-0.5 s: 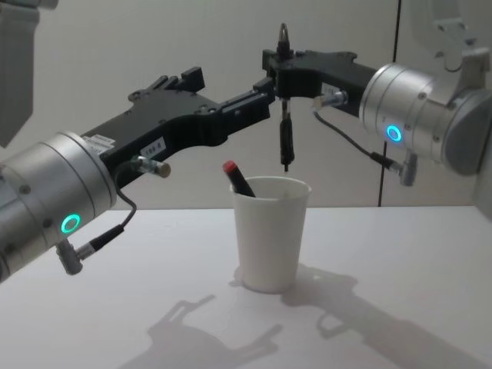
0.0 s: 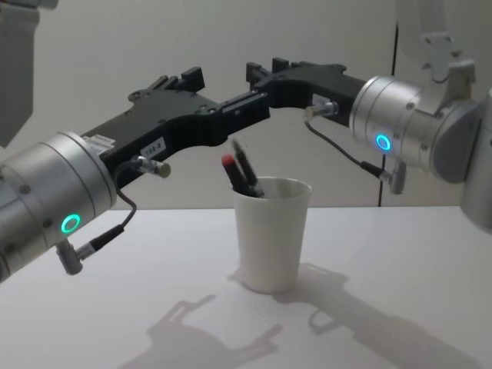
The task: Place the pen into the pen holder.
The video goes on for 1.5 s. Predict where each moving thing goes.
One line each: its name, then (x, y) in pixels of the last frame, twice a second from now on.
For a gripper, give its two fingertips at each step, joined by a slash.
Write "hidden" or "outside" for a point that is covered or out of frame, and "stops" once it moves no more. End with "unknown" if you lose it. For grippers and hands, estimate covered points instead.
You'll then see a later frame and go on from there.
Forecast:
black pen: (261, 204) (271, 218) stops
right gripper: (252, 73)/(277, 68) (235, 72)/(287, 63) (234, 66)/(292, 56) (234, 62)/(297, 51)

